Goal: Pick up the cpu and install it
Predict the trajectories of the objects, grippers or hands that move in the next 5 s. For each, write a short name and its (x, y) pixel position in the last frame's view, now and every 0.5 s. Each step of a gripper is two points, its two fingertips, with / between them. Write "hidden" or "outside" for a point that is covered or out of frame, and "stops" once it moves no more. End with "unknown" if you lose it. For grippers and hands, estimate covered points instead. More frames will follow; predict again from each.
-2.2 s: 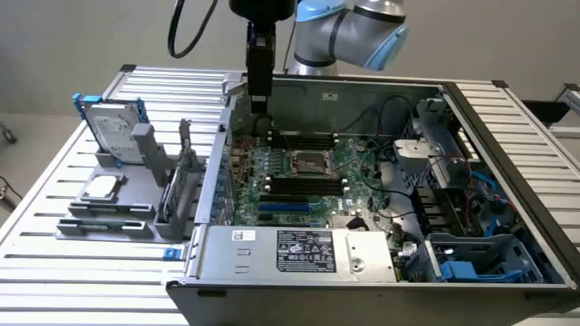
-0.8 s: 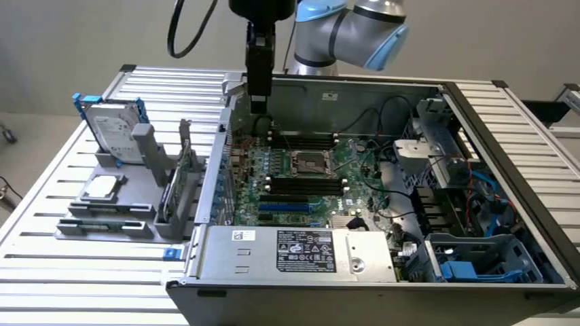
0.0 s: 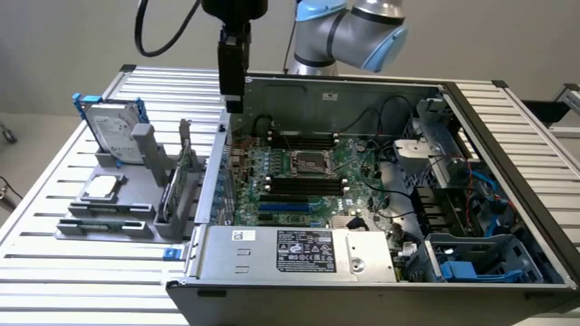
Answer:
gripper: (240, 79)/(236, 114) (225, 78)/(219, 113) (210, 78)/(202, 113) (195, 83)/(187, 112) (179, 88)/(172, 111) (163, 94)/(158, 107) (146, 98)/(144, 103) (129, 100)/(129, 100) (113, 100)/(113, 100) (98, 101)/(98, 101) (83, 101)/(83, 101)

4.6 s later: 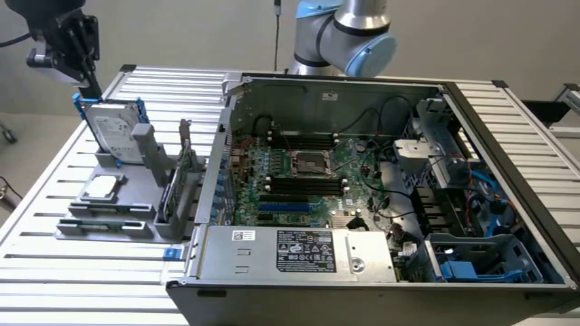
gripper: (95, 101)/(95, 101) (80, 101)/(79, 102) (65, 102)/(65, 103) (58, 102)/(58, 103) (58, 102)/(58, 103) (58, 102)/(58, 103) (58, 102)/(58, 103) (59, 103)/(58, 104) (60, 105)/(60, 106) (62, 108)/(62, 108) (64, 110)/(64, 110)

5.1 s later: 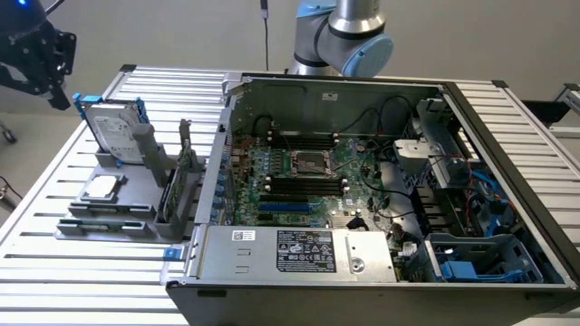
gripper: (65, 111)/(64, 111) (67, 114)/(67, 114) (70, 117)/(70, 117) (73, 120)/(72, 120) (75, 123)/(75, 123) (78, 126)/(78, 126) (81, 128)/(80, 129) (83, 131)/(83, 131) (85, 134)/(85, 134) stops

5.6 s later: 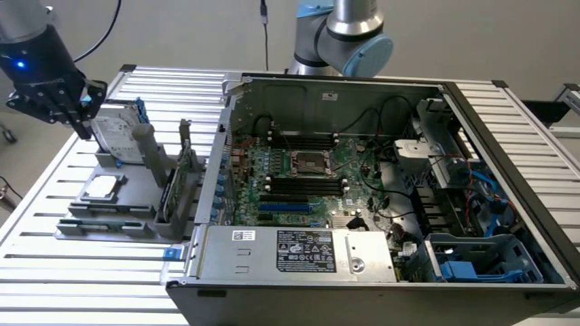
gripper: (89, 139)/(89, 139) (89, 139)/(89, 139) (88, 140)/(88, 140) (87, 141)/(87, 141) (86, 144)/(86, 144) (86, 145)/(86, 145) (87, 145)/(86, 145) (91, 146)/(82, 145) (97, 147)/(77, 146) (100, 150)/(78, 150) (102, 155)/(79, 154)

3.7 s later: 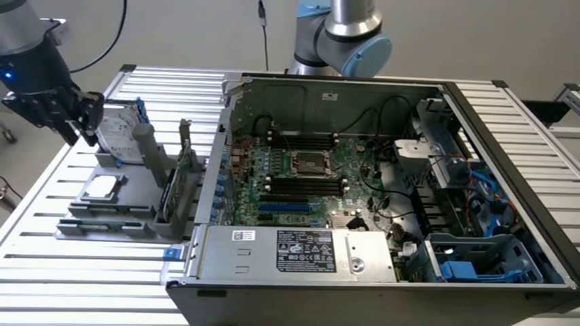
gripper: (93, 146)/(80, 145) (99, 148)/(76, 148) (101, 152)/(79, 151) (104, 157)/(78, 156) (105, 163)/(78, 163) (108, 168)/(82, 167) (110, 171)/(84, 171) (112, 175)/(87, 174) (114, 178)/(89, 178) (114, 181)/(89, 180) (114, 183)/(89, 182)

